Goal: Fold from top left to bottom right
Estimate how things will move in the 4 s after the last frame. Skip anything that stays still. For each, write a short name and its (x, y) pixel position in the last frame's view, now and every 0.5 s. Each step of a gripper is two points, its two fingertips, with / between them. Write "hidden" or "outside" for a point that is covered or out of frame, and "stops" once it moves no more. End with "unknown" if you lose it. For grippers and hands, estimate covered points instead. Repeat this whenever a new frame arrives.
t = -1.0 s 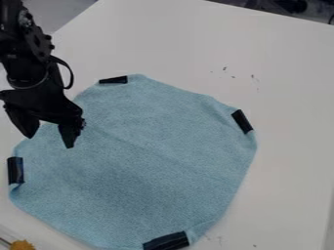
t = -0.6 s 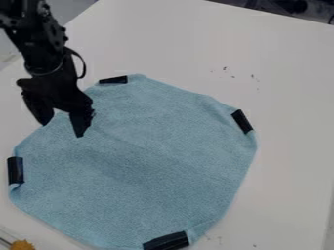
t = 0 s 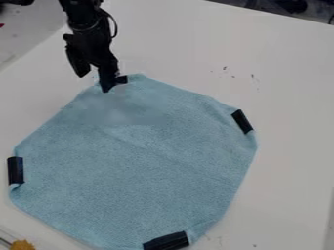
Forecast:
light blue cloth with black tape: (135, 162) (135, 162) (135, 162) (134, 160) (133, 162) (132, 164) (131, 167) (129, 170) (129, 170)
black robot gripper: (81, 77)/(105, 92) (98, 69)/(120, 83) (105, 77)/(123, 90) (117, 83)/(124, 88) (117, 96)/(123, 100) (117, 109)/(122, 112) (119, 132)/(125, 136) (116, 143)/(129, 151) (107, 145)/(140, 160)

